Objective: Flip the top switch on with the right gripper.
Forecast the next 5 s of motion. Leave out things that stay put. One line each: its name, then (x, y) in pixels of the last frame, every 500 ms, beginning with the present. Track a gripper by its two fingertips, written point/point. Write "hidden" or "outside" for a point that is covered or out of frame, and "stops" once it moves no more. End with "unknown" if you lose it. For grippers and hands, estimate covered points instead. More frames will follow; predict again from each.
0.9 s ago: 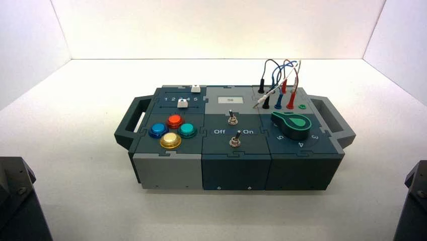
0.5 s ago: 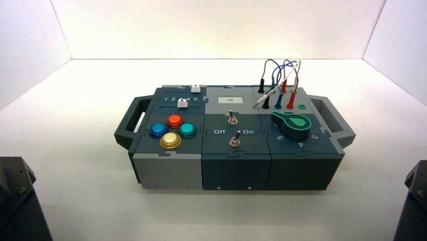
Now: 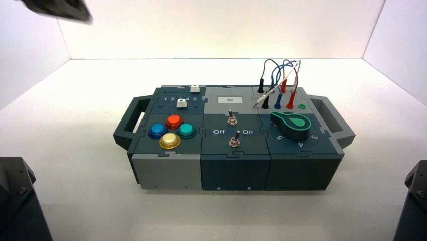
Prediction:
robot's left gripper: (77, 18)/(77, 18) (112, 73)/(112, 73) (129, 95)/(129, 95) (138, 109)/(138, 109) (144, 111)/(144, 111) (144, 111)/(144, 112) (144, 111)/(145, 111) (144, 111)/(145, 111) (145, 111)/(146, 111) (147, 110)/(147, 110) (146, 106)/(146, 106)
robot's right gripper: outside outside (278, 23)/(278, 23) (253, 42)/(253, 43) (238, 88)/(238, 88) (218, 98)/(218, 98) (218, 109)/(219, 109) (220, 117)/(221, 117) (224, 117)/(224, 117) (234, 111)/(234, 111) (221, 92)/(221, 92)

